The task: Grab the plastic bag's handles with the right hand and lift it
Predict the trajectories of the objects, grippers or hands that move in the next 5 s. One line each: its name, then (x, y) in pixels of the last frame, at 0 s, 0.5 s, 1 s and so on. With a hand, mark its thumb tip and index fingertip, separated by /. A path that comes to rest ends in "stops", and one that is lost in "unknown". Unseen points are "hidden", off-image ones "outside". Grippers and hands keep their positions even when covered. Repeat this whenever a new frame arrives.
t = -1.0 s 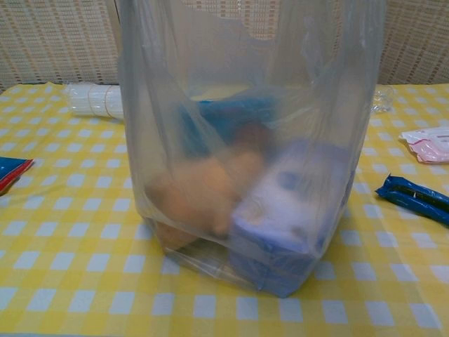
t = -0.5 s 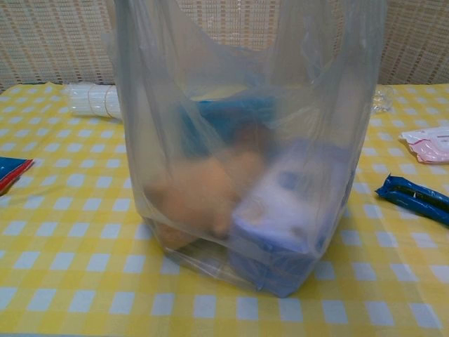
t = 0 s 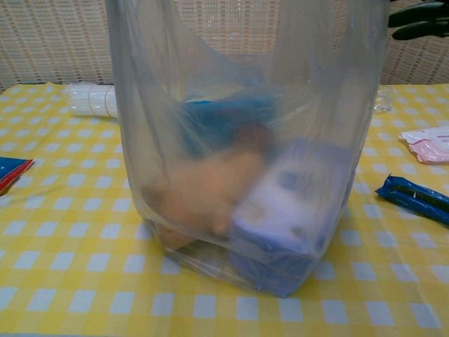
translucent plastic bag with items: (247, 147) (248, 147) (247, 149) (247, 150) (240, 152) (236, 153) (236, 153) (234, 153) (223, 152) (215, 152) (207, 154)
black five-fingered robot hand: (448, 74)/(379, 0) (395, 76)/(307, 0) (373, 84)/(273, 0) (354, 114)/(250, 0) (299, 131)/(211, 13) (253, 136)/(175, 19) (236, 138)/(161, 20) (197, 130)/(126, 3) (147, 120)/(83, 0) (110, 95)/(71, 0) (59, 19)/(48, 0)

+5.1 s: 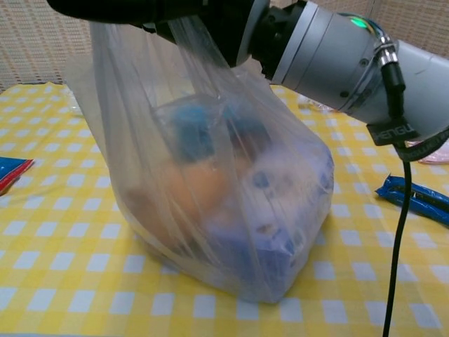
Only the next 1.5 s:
translucent plastic bag with items: (206, 154) (200, 145) (195, 131) (192, 114)

